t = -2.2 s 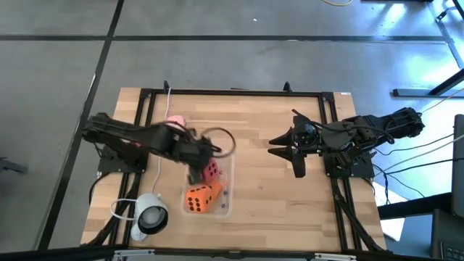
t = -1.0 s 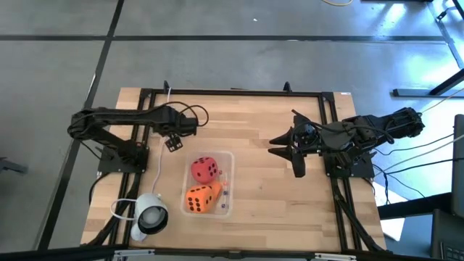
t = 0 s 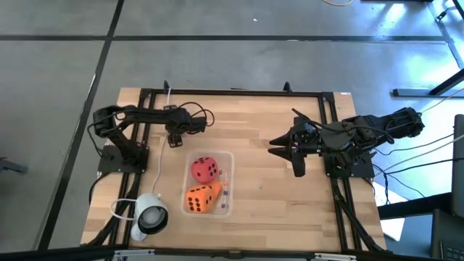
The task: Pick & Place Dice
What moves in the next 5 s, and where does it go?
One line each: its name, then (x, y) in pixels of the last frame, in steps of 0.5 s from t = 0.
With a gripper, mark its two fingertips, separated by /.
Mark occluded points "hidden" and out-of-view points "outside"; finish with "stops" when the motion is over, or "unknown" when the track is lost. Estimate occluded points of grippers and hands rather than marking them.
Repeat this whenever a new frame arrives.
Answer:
large pink die: hidden hidden hidden hidden hidden hidden (192, 109) (197, 125) (206, 151) (212, 171) (213, 183)
robot's left gripper: (169, 119)/(172, 135) (173, 122)/(175, 134) (173, 124)/(177, 132) (173, 125)/(177, 133) (176, 123)/(181, 130) (176, 122)/(181, 129) (180, 114)/(184, 120) (199, 112)/(204, 119) (209, 136)/(211, 144) (200, 169)/(201, 178) (203, 183)/(204, 190)

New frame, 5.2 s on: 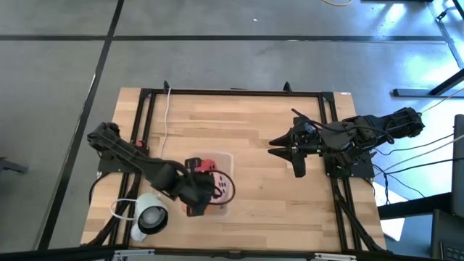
robot's left gripper: (205, 186)/(205, 193) (205, 186)/(205, 193) (205, 187)/(205, 193) (205, 184)/(205, 193) (202, 180)/(202, 195) (204, 175)/(205, 193) (196, 165)/(199, 182) (191, 141)/(195, 153) (183, 137)/(184, 149) (175, 145)/(173, 155) (168, 139)/(167, 146)
robot's right gripper: (268, 151)/(269, 144) (268, 152)/(269, 145) (265, 155)/(266, 148) (265, 155)/(266, 148) (265, 157)/(266, 149) (265, 157)/(266, 149) (265, 157)/(266, 149) (270, 150)/(271, 143) (283, 124)/(284, 119) (284, 116)/(283, 111) (281, 113)/(283, 108)

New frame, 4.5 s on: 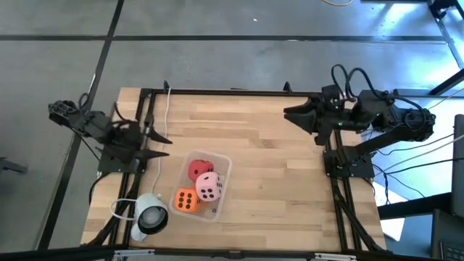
robot's left gripper: (175, 145)/(173, 155) (168, 139)/(167, 146) (170, 138)/(170, 145) (180, 146)/(180, 151) (184, 146)/(184, 149) stops
robot's right gripper: (284, 116)/(283, 111) (281, 113)/(283, 108) (281, 109)/(283, 105) (278, 110)/(280, 106) (276, 111)/(277, 107) (304, 105)/(306, 100) (336, 112)/(336, 109) (315, 134)/(315, 129) (302, 144)/(301, 139) (293, 158)/(291, 152) (295, 162)/(292, 155)

